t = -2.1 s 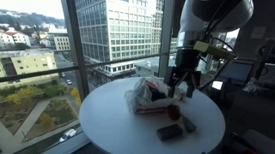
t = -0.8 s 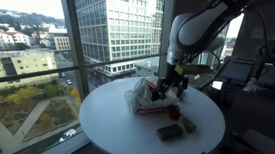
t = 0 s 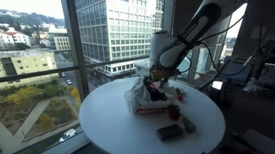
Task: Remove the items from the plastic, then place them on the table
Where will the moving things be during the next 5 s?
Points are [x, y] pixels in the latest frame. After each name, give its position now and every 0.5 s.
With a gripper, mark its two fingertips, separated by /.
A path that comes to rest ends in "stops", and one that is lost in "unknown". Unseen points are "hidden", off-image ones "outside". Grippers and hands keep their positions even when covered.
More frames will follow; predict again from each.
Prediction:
dark blue cloth: [154, 95] [154, 95] [153, 94] [153, 95] [153, 96] [154, 96] [156, 93] [158, 81] [147, 65] [125, 58] [104, 65]
gripper: [161, 88]/[148, 90] [155, 92]/[142, 94] [156, 93]/[143, 96] [157, 95]/[145, 98] [155, 99]/[146, 102] [153, 99]/[152, 99] [161, 87]/[160, 87] [166, 64]/[164, 64] [153, 41]/[151, 40] [128, 19]/[126, 18] [108, 24]/[106, 23]

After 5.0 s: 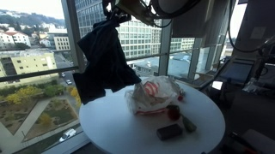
dark blue cloth: [104, 65] [102, 93] [100, 118] [102, 120] [103, 123] stops
gripper: [108, 24]/[106, 23] [97, 78]/[95, 78] [97, 96]/[92, 96] [123, 82]/[112, 83] [152, 76]/[139, 76] [169, 90]/[155, 91] [163, 96]/[150, 98] [160, 99]/[147, 102] [158, 102]/[146, 104] [152, 101]/[148, 102] [157, 100]/[155, 100]

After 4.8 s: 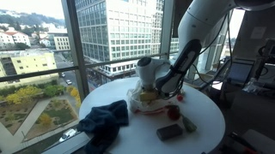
pale pink cloth: [154, 103] [155, 102] [155, 102] [155, 102] [155, 102] [154, 102] [154, 103] [154, 102] [156, 99] [157, 93] [155, 80]
gripper: [152, 100]/[151, 100] [162, 91]/[161, 92] [158, 86]/[157, 86] [157, 102]/[151, 103] [159, 96]/[147, 98] [158, 98]/[148, 100] [154, 100]/[151, 100] [154, 99]/[153, 99] [157, 93]/[156, 93] [159, 84]/[158, 84] [157, 60]/[156, 60]

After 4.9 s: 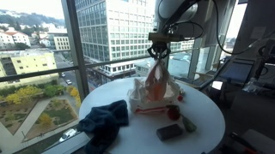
pale pink cloth: [157, 83] [143, 60] [115, 52] [108, 84] [112, 104] [114, 112] stops
gripper: [158, 64]/[157, 64] [146, 37]/[145, 37] [120, 30]/[119, 29] [109, 64]/[108, 63] [113, 75]/[107, 75] [128, 69]/[114, 66] [151, 70]/[136, 66] [161, 88]/[147, 85] [165, 90]/[152, 85] [166, 96]/[153, 92] [167, 101]/[153, 99]

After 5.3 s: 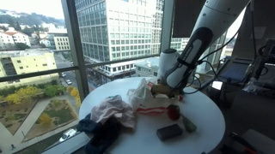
gripper: [168, 101]/[155, 99] [163, 104]/[150, 102] [164, 104]/[151, 103] [165, 101]/[152, 100] [163, 102]/[155, 102] [160, 94]/[159, 94] [161, 98]/[155, 97] [164, 101]/[152, 100] [167, 101]/[155, 100] [163, 103]/[155, 102] [163, 101]/[158, 101]

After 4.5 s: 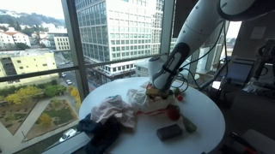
small purple ball: hidden hidden [155, 91] [150, 80] [139, 83] [124, 99] [124, 111] [126, 122] [127, 127] stops
gripper: [163, 103]/[155, 102] [163, 101]/[158, 101] [160, 93]/[154, 92] [156, 81]/[150, 80] [142, 78]/[135, 76] [124, 98]/[117, 98] [124, 113]/[118, 116] [126, 111]/[116, 116] [142, 102]/[130, 105] [153, 88]/[139, 87] [170, 83]/[154, 83]

